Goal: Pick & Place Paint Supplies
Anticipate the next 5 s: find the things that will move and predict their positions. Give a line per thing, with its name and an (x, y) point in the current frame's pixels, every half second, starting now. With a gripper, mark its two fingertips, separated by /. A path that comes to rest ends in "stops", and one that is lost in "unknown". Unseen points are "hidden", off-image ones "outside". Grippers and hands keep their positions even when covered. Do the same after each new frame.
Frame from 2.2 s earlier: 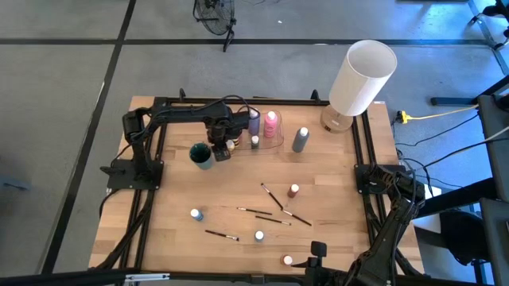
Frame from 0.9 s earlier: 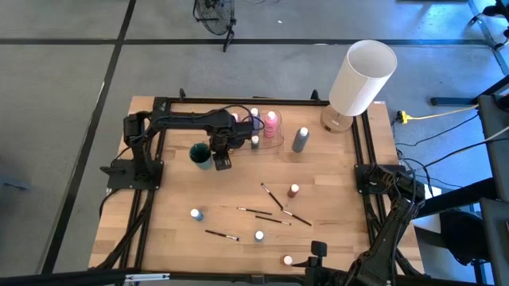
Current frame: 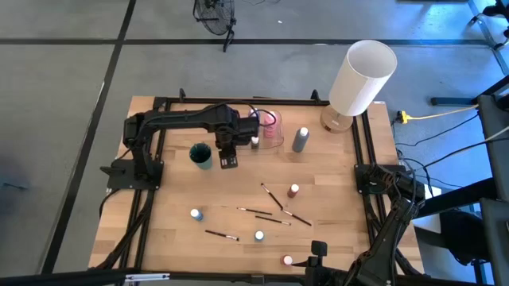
robot's left gripper: (227, 150)/(228, 155) (231, 140)/(232, 146) (237, 138)/(237, 144) (241, 132)/(242, 138) (242, 135)/(243, 141) (241, 134)/(242, 139) (242, 136)/(242, 141) (242, 138)/(243, 144) stops

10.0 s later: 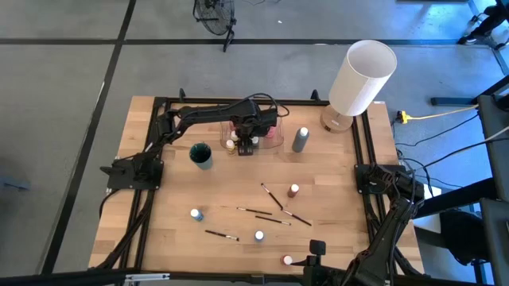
robot's left gripper: (243, 135)/(243, 144) (242, 136)/(242, 145) (241, 134)/(241, 143) (240, 134)/(239, 143) (246, 131)/(246, 141) (251, 134)/(250, 144) (244, 135)/(246, 145) (216, 148)/(219, 159) (230, 188)/(229, 201) (228, 232)/(226, 243) (238, 241)/(235, 253)
robot's right gripper: (290, 274)/(291, 264) (290, 274)/(291, 263) (290, 274)/(291, 263) (290, 274)/(291, 263) (290, 274)/(291, 263) (290, 274)/(291, 263) (288, 271)/(289, 261) (286, 264)/(286, 254) (281, 252)/(282, 243) (291, 255)/(292, 246) (292, 257)/(292, 247)

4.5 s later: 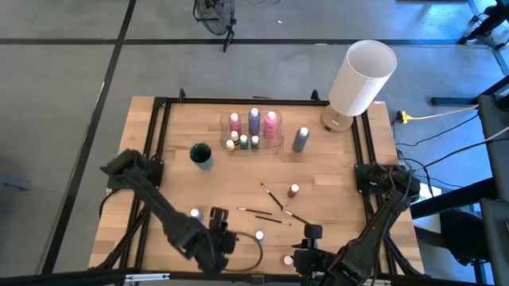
robot's left gripper: (228, 232)/(226, 243) (238, 241)/(235, 253) (237, 235)/(235, 247) (237, 237)/(236, 248) (234, 241)/(232, 253) (236, 238)/(234, 250) (238, 236)/(236, 248) (235, 240)/(233, 251) (235, 240)/(232, 251) (237, 243)/(234, 254) (239, 240)/(236, 251)
robot's right gripper: (291, 255)/(292, 246) (292, 257)/(292, 247) (290, 251)/(290, 242) (289, 235)/(290, 227) (289, 231)/(290, 224) (288, 230)/(289, 223) (286, 226)/(288, 219) stops

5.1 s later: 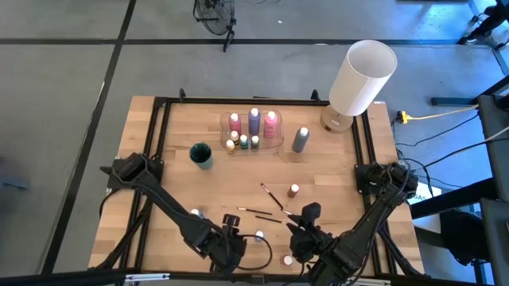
robot's left gripper: (239, 240)/(236, 251) (237, 242)/(234, 253) (240, 236)/(236, 246) (241, 235)/(237, 245) (243, 231)/(240, 241) (243, 229)/(240, 243) (241, 230)/(239, 246) (239, 232)/(237, 247) (238, 231)/(236, 246) (236, 233)/(236, 243) (235, 235)/(235, 243)

